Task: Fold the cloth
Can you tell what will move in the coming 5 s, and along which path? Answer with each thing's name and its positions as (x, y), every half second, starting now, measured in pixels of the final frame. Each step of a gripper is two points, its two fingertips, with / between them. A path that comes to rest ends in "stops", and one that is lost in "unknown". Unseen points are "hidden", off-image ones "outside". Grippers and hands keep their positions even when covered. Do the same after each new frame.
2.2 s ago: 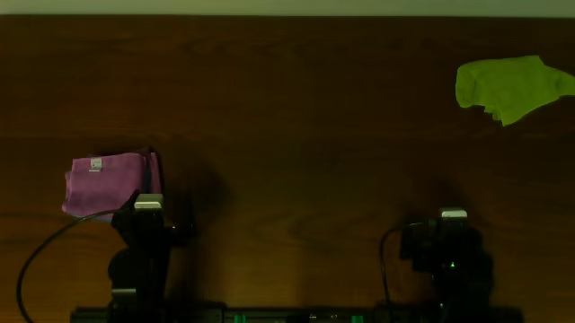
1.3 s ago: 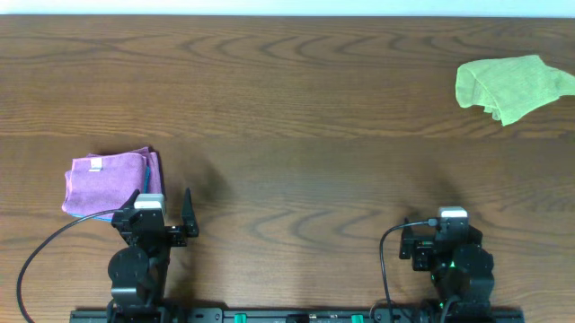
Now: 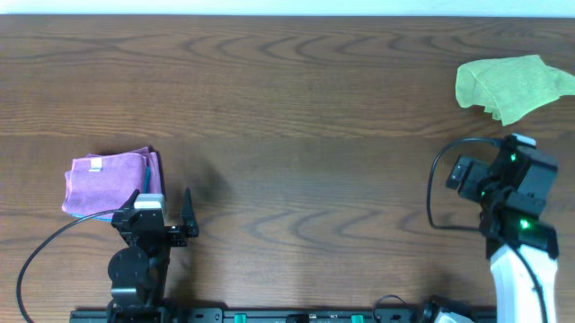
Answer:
green cloth: (506, 87) (506, 87) (506, 87) (506, 87) (506, 87) (506, 87) (506, 87) (505, 87) (505, 86) (497, 83) (481, 78)
crumpled green cloth: (519, 91) (519, 91) (519, 91) (519, 91) (519, 91) (519, 91) (519, 91) (519, 91) (519, 90) (514, 89) (503, 86)
robot's right gripper: (460, 159)/(508, 174) (480, 127)/(529, 139) (501, 89)/(547, 101) (509, 57)/(553, 68) (514, 47)/(557, 61) (492, 73)/(529, 91) (494, 72)/(527, 89) (497, 79)/(516, 89) (507, 84)/(507, 84) (504, 64)/(504, 64) (492, 64)/(496, 66)

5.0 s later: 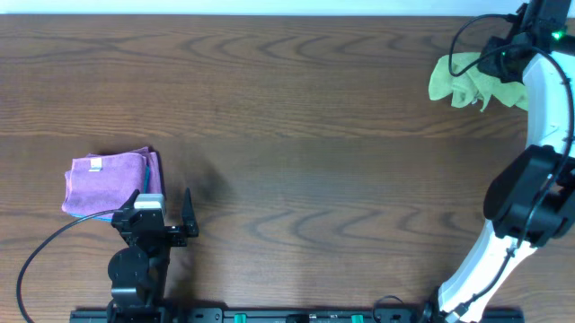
green cloth: (481, 78) (481, 87) (455, 85) (422, 87) (389, 95) (352, 112) (312, 135) (284, 154) (277, 162) stops
crumpled green cloth: (503, 86) (501, 89) (482, 93) (471, 94) stops
robot's left gripper: (139, 193)/(186, 190) (139, 193)/(186, 190) (139, 193)/(186, 190) (139, 193)/(186, 190) (139, 193)/(186, 190) (139, 193)/(186, 190) (139, 193)/(186, 190) (139, 193)/(186, 190) (139, 193)/(186, 190) (148, 188)/(194, 190) (180, 192)/(216, 197)
robot's right gripper: (492, 64)/(496, 66) (502, 69)/(502, 69) (446, 57)/(446, 57) (416, 51)/(416, 51) (372, 51)/(372, 51) (324, 101)/(324, 101) (270, 151)/(270, 151) (246, 166)/(264, 153) (262, 155)/(296, 149) (294, 153)/(328, 159) (309, 167)/(342, 175)

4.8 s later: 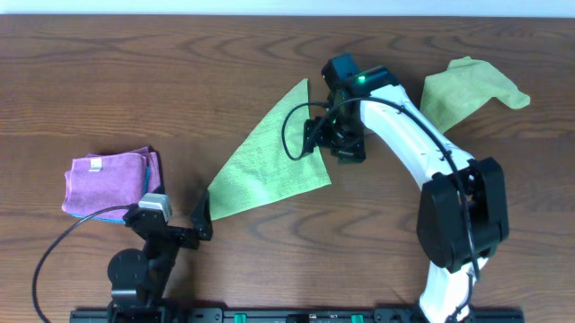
robot's left gripper: (163, 188)/(205, 191) (195, 205)/(223, 202) (203, 208)/(224, 197) (206, 220)/(224, 203) (206, 228)/(223, 208) (205, 243)/(224, 216) (204, 225)/(225, 200) (203, 223)/(224, 197) (206, 219)/(224, 195) (210, 215)/(222, 198) (216, 202)/(217, 202)
robot's right gripper: (303, 155)/(337, 162) (315, 167)/(346, 178) (312, 171)/(340, 181) (311, 168)/(339, 178) (309, 163)/(337, 174) (306, 171)/(328, 183) (310, 181)/(320, 187) (317, 185)/(317, 185) stops

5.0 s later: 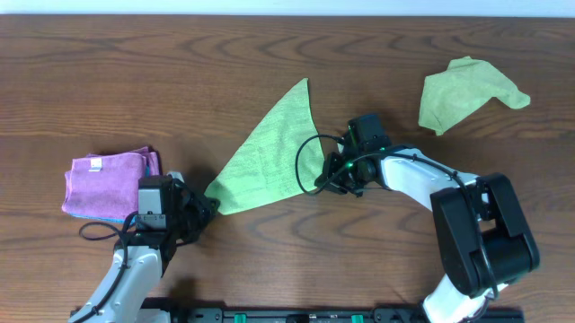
green cloth: (277, 162) (283, 159) (294, 162) (299, 178) (297, 198) (292, 209) (292, 213) (291, 203) (293, 181) (293, 164) (295, 151)
robot's left gripper: (216, 202)/(217, 202) (224, 183)/(224, 183) (231, 180)/(231, 180) (230, 182)/(230, 182) (224, 197)/(225, 197) (211, 192)/(212, 192) (211, 205)/(211, 205) (213, 184)/(214, 184) (221, 157)/(222, 156) (224, 131)/(225, 131) (232, 112)/(233, 112)
robot's right gripper: (316, 184)/(316, 184) (325, 178)/(325, 178) (333, 183)/(333, 183) (347, 204)/(347, 204) (361, 223)/(361, 223) (367, 212)/(367, 212) (369, 218)/(369, 218) (362, 197)/(362, 197) (358, 154)/(358, 154) (346, 119)/(346, 119) (345, 99)/(345, 99)

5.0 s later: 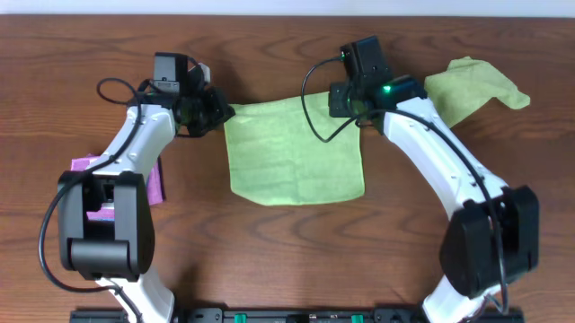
green cloth: (295, 151) (297, 141) stops
robot's left gripper: (232, 112)/(233, 112) (210, 101)/(243, 86) (217, 145)/(249, 128) (210, 167)/(245, 147) (217, 193)/(247, 168) (225, 188)/(248, 161) (225, 198)/(246, 169) stops
robot's right gripper: (345, 99)/(345, 99) (340, 80)/(383, 79) (355, 114)/(400, 121) (366, 145)/(409, 164) (363, 164)/(398, 185) (358, 167)/(385, 188) (352, 166)/(377, 188) (348, 166)/(369, 184) (347, 172)/(362, 185) (350, 178)/(360, 187) (355, 180)/(355, 180)

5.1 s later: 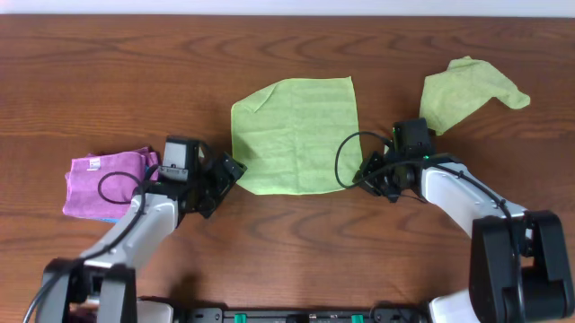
green cloth: (297, 137) (297, 137) (297, 138) (298, 150) (302, 168) (307, 182) (308, 191) (308, 188) (307, 178) (306, 173) (306, 169)
robot's left gripper: (223, 196)/(244, 167) (244, 187)/(263, 162) (252, 182)/(253, 181) (257, 198)/(258, 198) (257, 220)/(257, 219) (254, 233)/(255, 232) (255, 241)/(256, 241) (257, 224)/(258, 224) (252, 209)/(253, 209) (254, 189)/(254, 189) (254, 163)/(254, 163)
robot's right gripper: (355, 180)/(355, 180) (355, 180)/(355, 180) (355, 180)/(355, 180) (358, 194)/(358, 194) (367, 210)/(367, 210) (376, 225)/(376, 225) (375, 237)/(375, 237) (374, 223)/(374, 223) (372, 201)/(372, 201) (369, 182)/(369, 182) (370, 169)/(370, 169)

